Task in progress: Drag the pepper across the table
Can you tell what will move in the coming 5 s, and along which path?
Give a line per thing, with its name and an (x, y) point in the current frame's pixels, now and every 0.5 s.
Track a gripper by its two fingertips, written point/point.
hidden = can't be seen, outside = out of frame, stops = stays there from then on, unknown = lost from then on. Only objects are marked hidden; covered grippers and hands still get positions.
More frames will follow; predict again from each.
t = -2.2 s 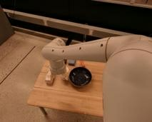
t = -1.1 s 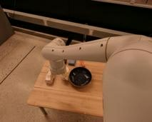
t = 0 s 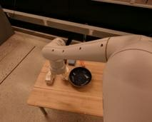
robot's right gripper: (53, 81)/(67, 79) (49, 67)/(63, 65) (51, 63)/(65, 61) (52, 61)/(65, 58) (59, 53)/(72, 49) (61, 51)/(73, 48) (67, 52)/(78, 49) (74, 50)/(85, 47) (76, 51)/(87, 48) (77, 54)/(88, 52) (79, 56)/(89, 54)

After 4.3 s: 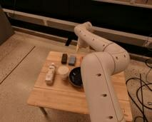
red chili pepper: (82, 62) (82, 62) (82, 62) (82, 62) (83, 62) (84, 62) (83, 59) (81, 55) (78, 48) (79, 47) (77, 47)
robot's right gripper: (77, 53)/(88, 51) (78, 56)/(89, 54) (78, 58)/(88, 55) (78, 61)/(87, 59) (80, 64)/(88, 62) (83, 63)/(84, 63) (83, 60)/(84, 60) (81, 56)/(82, 56) (79, 49)/(79, 49) (79, 48)/(80, 48) (76, 48)/(77, 48)

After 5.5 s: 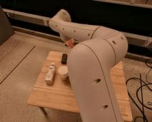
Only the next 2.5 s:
red chili pepper: (71, 43) (52, 42) (34, 41) (33, 41) (34, 41) (21, 40)
robot's right gripper: (68, 43)/(69, 43) (52, 41)/(53, 41) (33, 42)/(34, 41) (32, 42)/(33, 41) (32, 42)/(33, 41) (19, 40)/(19, 40)

